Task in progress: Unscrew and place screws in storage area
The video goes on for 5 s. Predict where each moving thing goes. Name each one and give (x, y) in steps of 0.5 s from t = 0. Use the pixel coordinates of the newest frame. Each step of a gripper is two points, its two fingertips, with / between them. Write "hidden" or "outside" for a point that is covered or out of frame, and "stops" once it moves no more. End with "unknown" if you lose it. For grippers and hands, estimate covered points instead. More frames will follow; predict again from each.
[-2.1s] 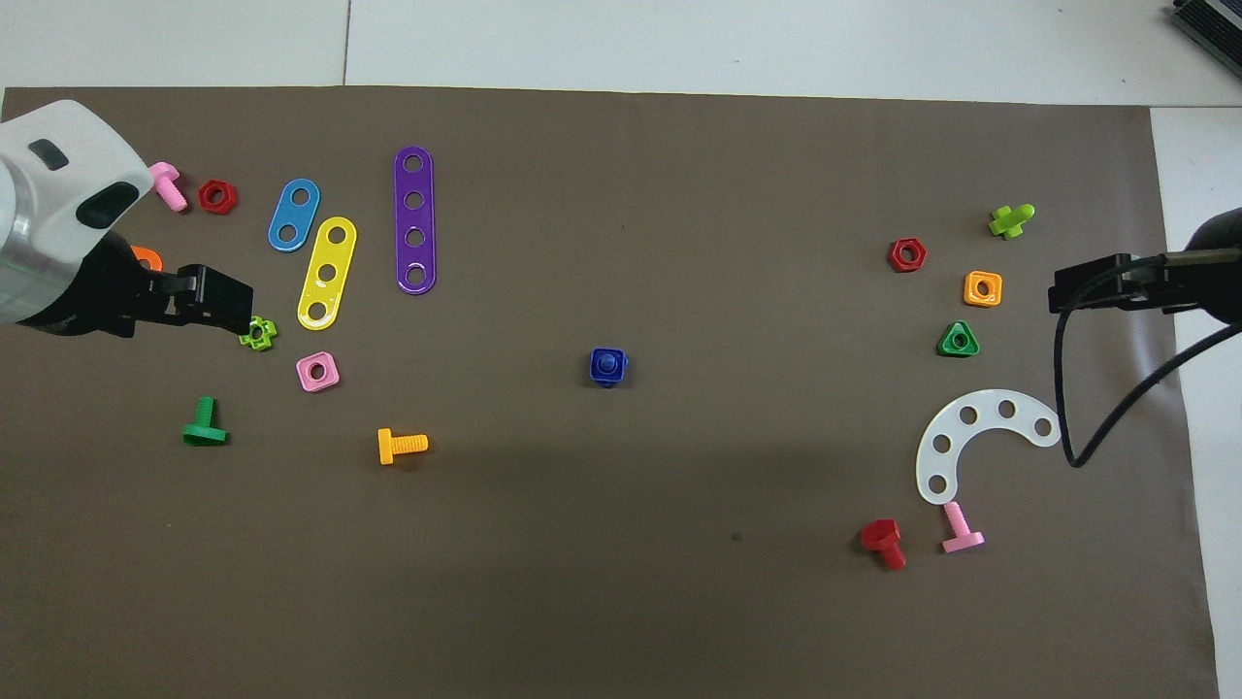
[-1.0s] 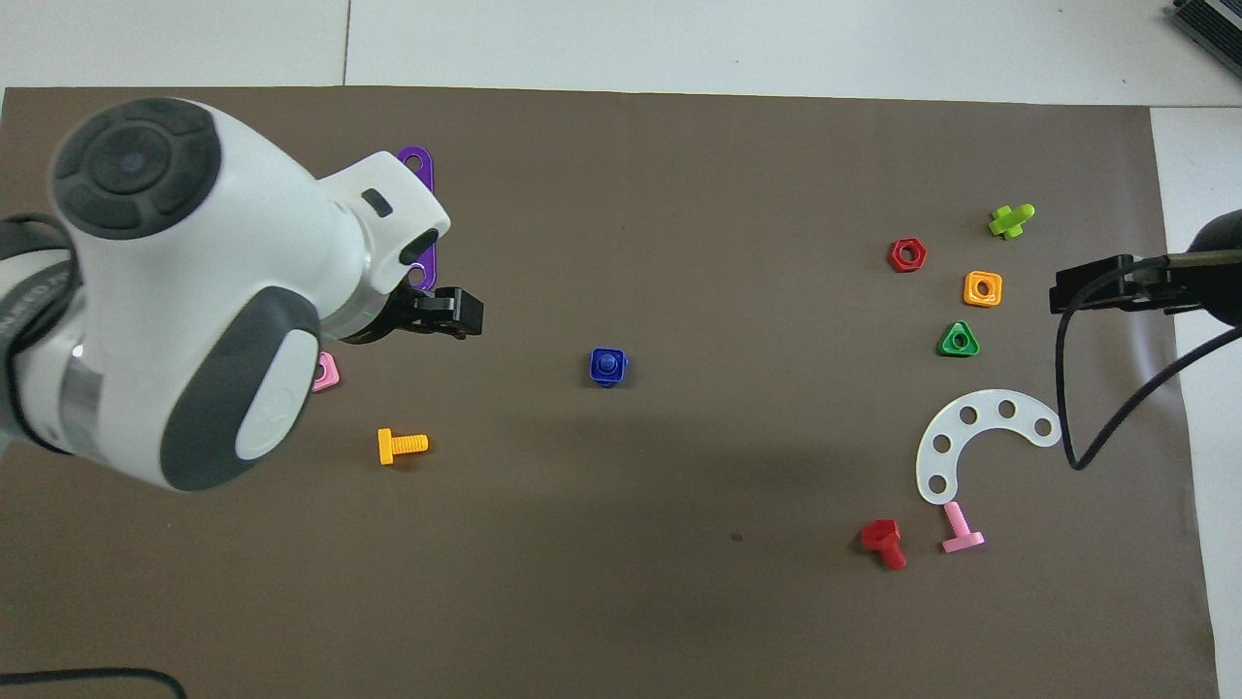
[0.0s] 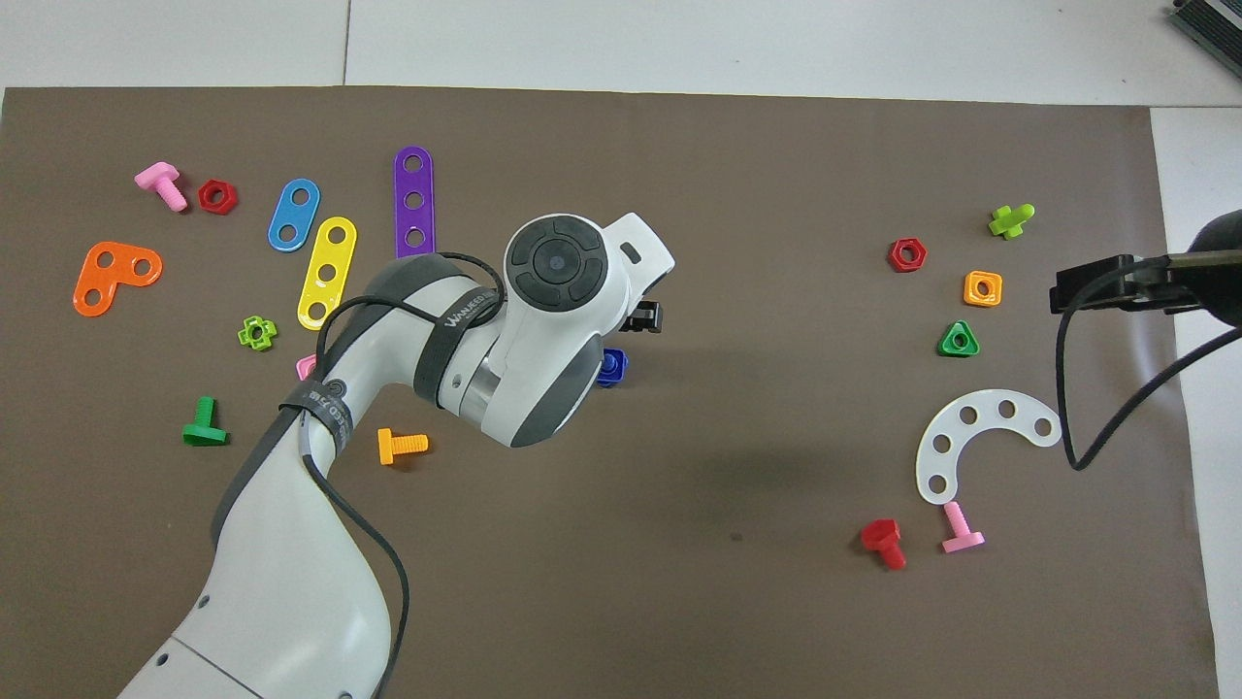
robot's left gripper: (633, 318)/(562, 311) (640, 341)/(575, 332) (641, 349)/(579, 340) (636, 353)/(578, 345) (633, 355)/(578, 347) (631, 355)/(580, 347) (628, 354)/(583, 347) (623, 352)/(587, 347) (620, 354)/(587, 348) (618, 347)/(584, 342) (615, 339)/(579, 335)

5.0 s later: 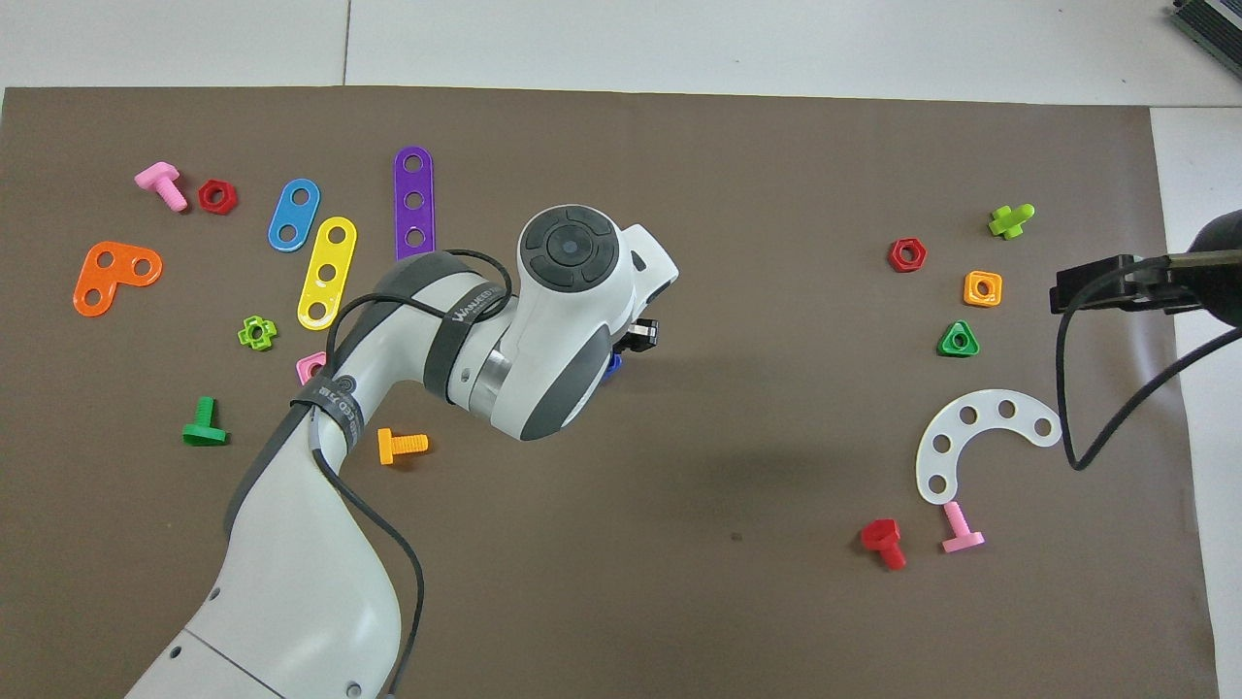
blue square nut: (603, 361) (512, 312) (427, 323) (412, 342) stops
blue screw: hidden (600, 363) (600, 363) (600, 363) hidden hidden hidden hidden hidden hidden (814, 282)
robot's left gripper: (616, 340)/(580, 336) (541, 297)/(505, 290) (440, 310)/(410, 297) (423, 335)/(377, 310) (283, 288)/(208, 264) (120, 331)/(12, 311) (130, 339)/(19, 334) (140, 339)/(36, 339) (126, 346)/(22, 348) stops
robot's right gripper: (1175, 299)/(1066, 299) (1175, 299)/(1066, 299) (1170, 303)/(1061, 304) (953, 315)/(857, 320) (697, 338)/(616, 338) (628, 343)/(563, 347) (626, 353)/(582, 356) (623, 362)/(587, 365) (613, 364)/(593, 366) (622, 334)/(608, 335) (837, 266)/(820, 266)

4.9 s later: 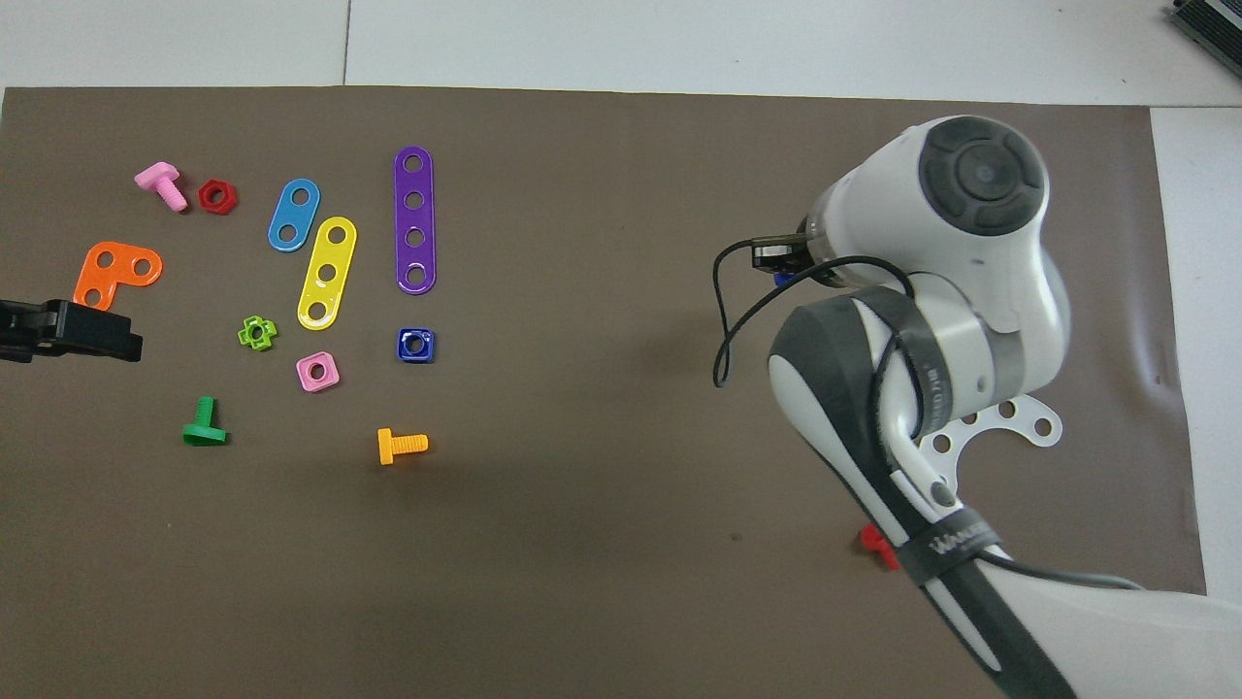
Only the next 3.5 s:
blue screw: (790, 278) (898, 299) (893, 319) stops
robot's right gripper: (796, 265)/(779, 265) (916, 291)/(902, 293) (907, 319)/(893, 320) (934, 320)/(888, 322) (1031, 269)/(949, 268) (1204, 343)/(1097, 328) (1231, 353)/(1119, 345) (1232, 344)/(1119, 339)

